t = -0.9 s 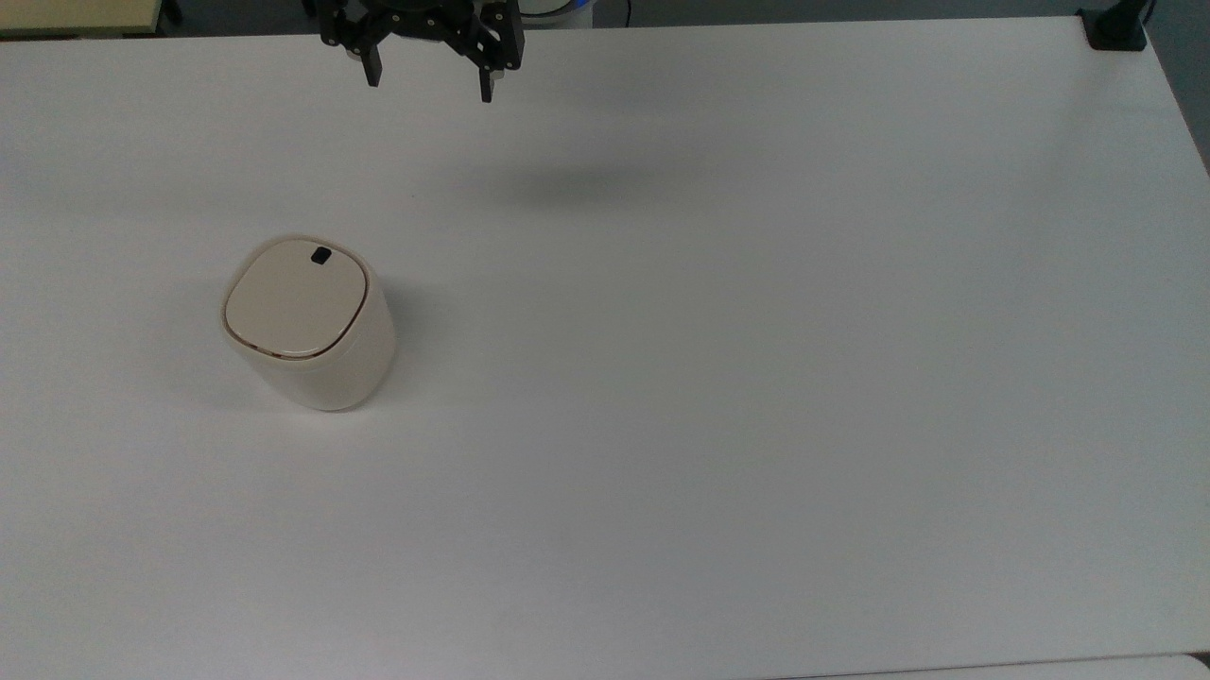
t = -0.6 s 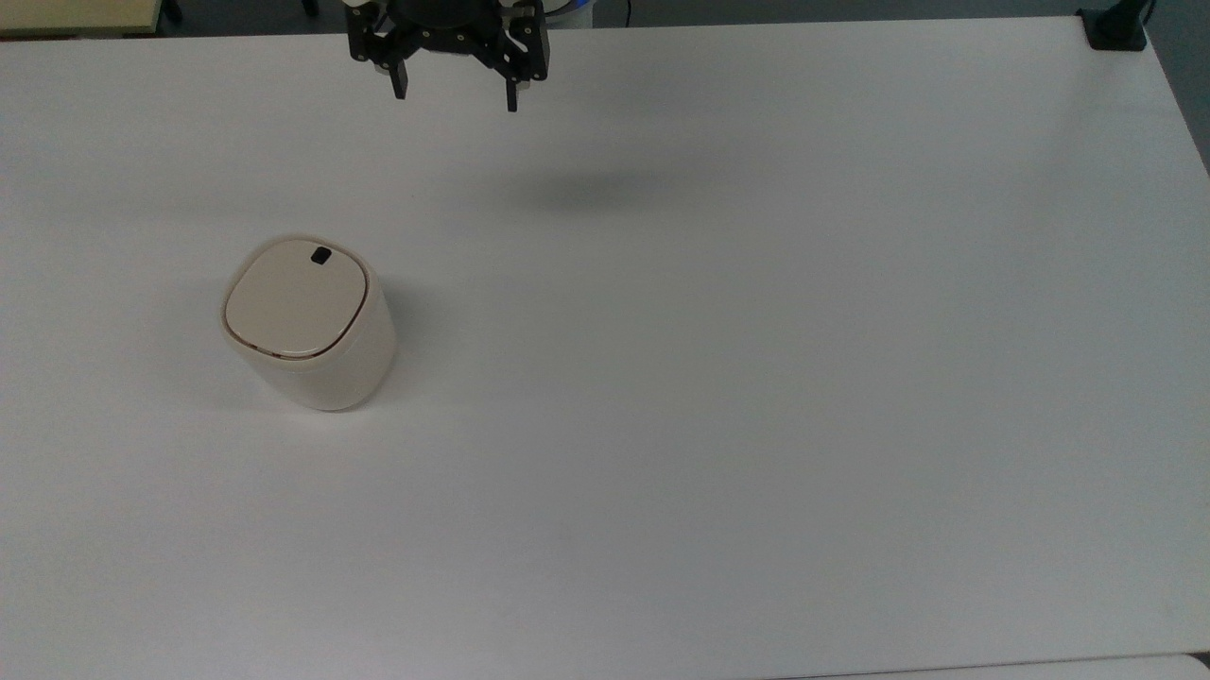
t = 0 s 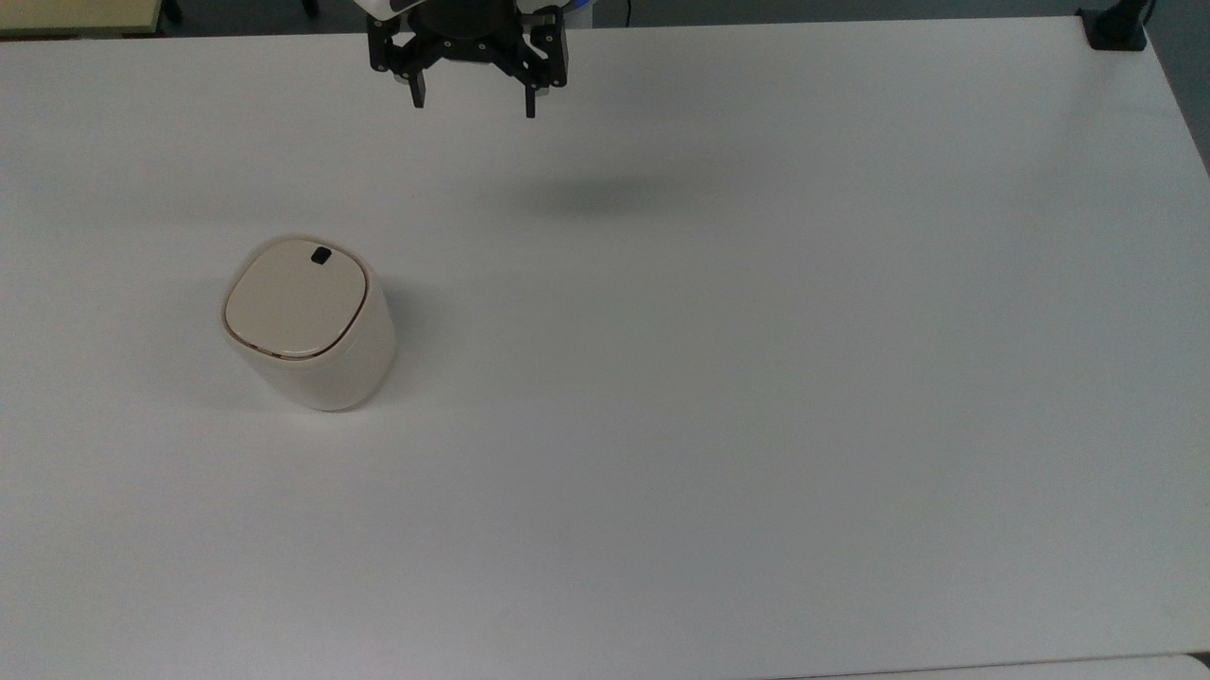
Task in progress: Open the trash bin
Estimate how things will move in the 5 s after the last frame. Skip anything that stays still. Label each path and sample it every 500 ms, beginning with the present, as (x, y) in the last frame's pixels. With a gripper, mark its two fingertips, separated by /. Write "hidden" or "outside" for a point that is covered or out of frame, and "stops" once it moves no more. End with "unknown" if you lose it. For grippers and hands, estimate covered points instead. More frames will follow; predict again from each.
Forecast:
gripper: (424, 101)/(525, 110) (468, 113)/(504, 115) (412, 133)/(413, 133) (312, 223)/(313, 223) (317, 257)/(317, 257) (306, 267)/(307, 267) (308, 217)/(309, 218) (426, 127)/(435, 130) (418, 123)/(429, 125) (420, 119)/(434, 122) (442, 89)/(467, 93)

